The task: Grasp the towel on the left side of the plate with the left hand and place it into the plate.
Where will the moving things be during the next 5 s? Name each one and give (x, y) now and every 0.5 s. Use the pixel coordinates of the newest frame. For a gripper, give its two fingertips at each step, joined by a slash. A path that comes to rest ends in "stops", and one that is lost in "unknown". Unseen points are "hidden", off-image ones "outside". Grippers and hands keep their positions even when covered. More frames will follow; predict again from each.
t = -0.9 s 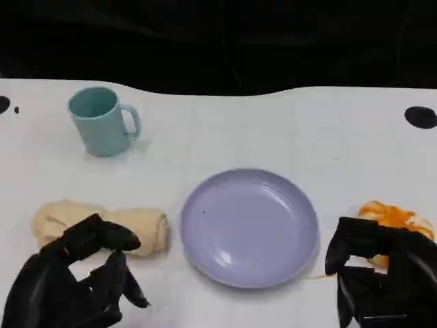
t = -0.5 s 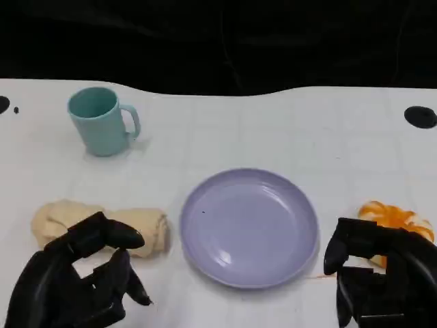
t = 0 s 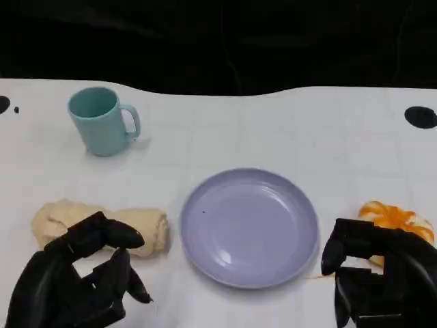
rolled beige towel: (100, 230) (100, 230) (100, 230) (100, 230) (100, 230) (99, 227) (106, 227) (142, 205) (178, 183) (203, 196) (219, 215)
left robot gripper: (123, 249)/(143, 243) (122, 248)/(141, 242) (132, 268)/(138, 207) (112, 251)/(130, 170) (101, 242)/(125, 178) (98, 246)/(121, 206) (107, 241)/(130, 207) (142, 223)/(166, 183) (177, 205)/(202, 159) (190, 205)/(224, 153) (192, 208)/(235, 149)
right robot gripper: (338, 270)/(326, 274) (337, 268)/(325, 273) (334, 268)/(322, 275) (335, 269)/(322, 275) (336, 271)/(323, 277) (335, 272)/(322, 278) (334, 272)/(321, 279) (334, 272)/(321, 280) stops

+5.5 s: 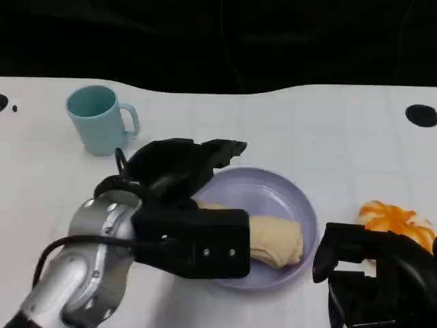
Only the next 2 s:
left robot gripper: (195, 211)/(246, 145) (160, 219)/(202, 145) (140, 221)/(169, 191) (124, 230)/(147, 219) (112, 242)/(131, 235)

